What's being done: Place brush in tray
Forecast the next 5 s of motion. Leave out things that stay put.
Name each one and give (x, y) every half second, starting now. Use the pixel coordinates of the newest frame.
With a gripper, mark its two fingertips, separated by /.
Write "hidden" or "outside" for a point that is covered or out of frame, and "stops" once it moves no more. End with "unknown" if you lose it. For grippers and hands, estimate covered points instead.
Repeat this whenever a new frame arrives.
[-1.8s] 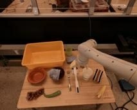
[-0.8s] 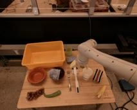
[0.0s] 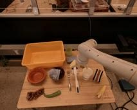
white and black dish brush: (76, 79) (76, 79) (76, 79) (76, 79) (76, 79) (76, 79) (76, 79) (74, 80) (74, 81) (74, 79) (74, 79)
metal fork: (69, 81) (69, 81) (69, 81) (69, 81) (69, 81) (69, 81) (69, 81) (71, 81) (73, 80) stops
robot's right gripper: (85, 68)/(71, 68) (81, 66)/(67, 66) (77, 72)/(67, 73) (76, 80)/(66, 81) (78, 77)/(68, 78) (79, 76)/(69, 77) (79, 77)/(69, 79) (76, 79)/(71, 80) (74, 80)/(72, 80) (74, 78)/(73, 78) (75, 78)/(70, 79)

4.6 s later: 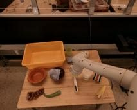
white and black dish brush: (74, 79) (73, 79) (73, 81) (73, 82) (73, 82) (73, 81) (73, 76) (73, 74) (73, 71) (71, 57) (69, 49)
robot's right gripper: (74, 77)/(73, 77) (75, 78)/(69, 79) (75, 80)/(69, 81) (75, 80)/(69, 81) (73, 80)/(70, 81) (74, 79)/(71, 79) (74, 74)/(72, 73) (74, 73)/(71, 73) (74, 70)/(71, 70) (72, 57)/(69, 57) (69, 46)/(66, 46)

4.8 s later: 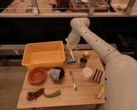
white and black dish brush: (70, 49) (67, 49) (64, 48) (63, 48) (61, 47) (56, 45) (52, 44) (50, 46) (50, 50) (52, 53) (52, 55)
robot's right gripper: (71, 50)/(68, 50) (67, 45)/(64, 45) (63, 48)/(60, 48) (63, 48)/(60, 48) (63, 48)/(60, 47) (57, 44)/(54, 43) (53, 44)/(50, 43) (52, 47)/(48, 45) (55, 51)/(45, 46) (56, 51)/(45, 45) (58, 48)/(47, 42)

